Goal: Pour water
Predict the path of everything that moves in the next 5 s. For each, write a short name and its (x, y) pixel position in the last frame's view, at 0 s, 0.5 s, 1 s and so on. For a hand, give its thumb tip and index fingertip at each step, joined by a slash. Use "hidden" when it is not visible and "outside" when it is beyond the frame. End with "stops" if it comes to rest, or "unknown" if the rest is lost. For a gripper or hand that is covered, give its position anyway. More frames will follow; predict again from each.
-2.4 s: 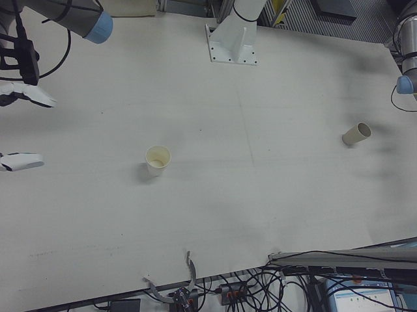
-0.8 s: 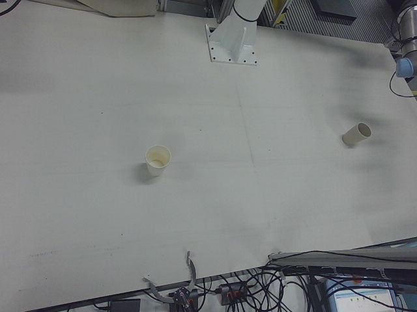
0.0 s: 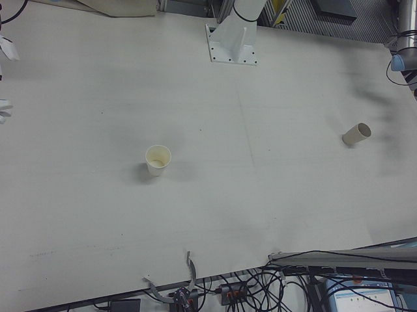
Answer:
left robot hand: (18, 59)/(12, 105) (20, 65)/(13, 101) (21, 65)/(14, 104) (22, 64)/(15, 108) (24, 62)/(16, 111) (25, 61)/(13, 104) (25, 60)/(9, 93) (25, 59)/(5, 82) (26, 58)/(7, 79) (27, 58)/(11, 77) (29, 57)/(15, 75)
right robot hand: outside (402, 93)/(416, 101) outside outside (403, 99)/(416, 125) (397, 101)/(411, 130) (387, 102)/(404, 137) (377, 104)/(397, 144) (370, 107)/(390, 146) (363, 110)/(383, 148) (356, 113)/(377, 150)

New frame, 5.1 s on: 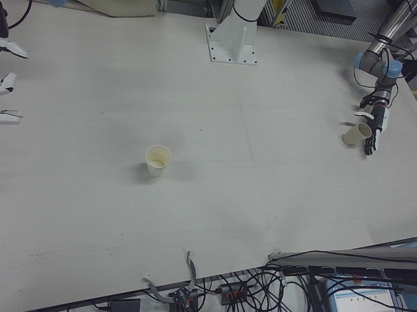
left robot hand: (29, 57)/(16, 75) (29, 55)/(17, 75) (30, 54)/(18, 74) (30, 51)/(19, 72) (30, 48)/(20, 70) (29, 44)/(20, 69) (30, 51)/(22, 80) (33, 90)/(24, 131) (79, 114)/(72, 159) (135, 136)/(130, 182) (149, 140)/(146, 184)
right robot hand: (354, 114)/(375, 150) (357, 115)/(380, 151) (357, 117)/(381, 151) (355, 119)/(377, 150) (353, 120)/(369, 144) (352, 122)/(362, 139) (350, 124)/(355, 136) (347, 126)/(352, 140) stops

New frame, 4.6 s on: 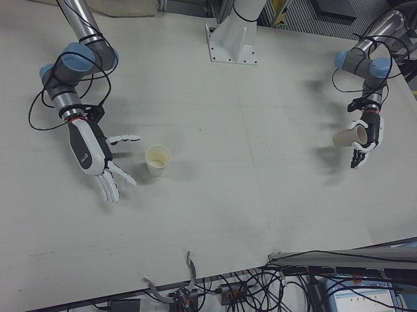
white stacked paper cup: (158, 161) (158, 161) (158, 161) (159, 158) (160, 152) (151, 143) (123, 118) (133, 97) (232, 87) (281, 83) (252, 88)
beige paper cup: (350, 136) (349, 136) (349, 136) (349, 137) (350, 137) (347, 137) (336, 138) (326, 137) (319, 134) (315, 132) (315, 131)
left robot hand: (140, 138)/(136, 184) (150, 140)/(147, 184) (161, 143)/(158, 184) (163, 143)/(164, 178) (159, 140)/(165, 168) (152, 134)/(160, 158) (137, 118)/(139, 138) (152, 102)/(153, 120) (239, 88)/(249, 109) (282, 82)/(296, 105) (252, 88)/(264, 112)
right robot hand: (347, 128)/(352, 143) (347, 128)/(352, 143) (346, 128)/(351, 143) (347, 129)/(352, 143) (347, 129)/(352, 144) (344, 129)/(349, 143) (331, 129)/(336, 145) (320, 128)/(325, 144) (313, 124)/(317, 140) (309, 121)/(312, 137) (309, 120)/(312, 136)

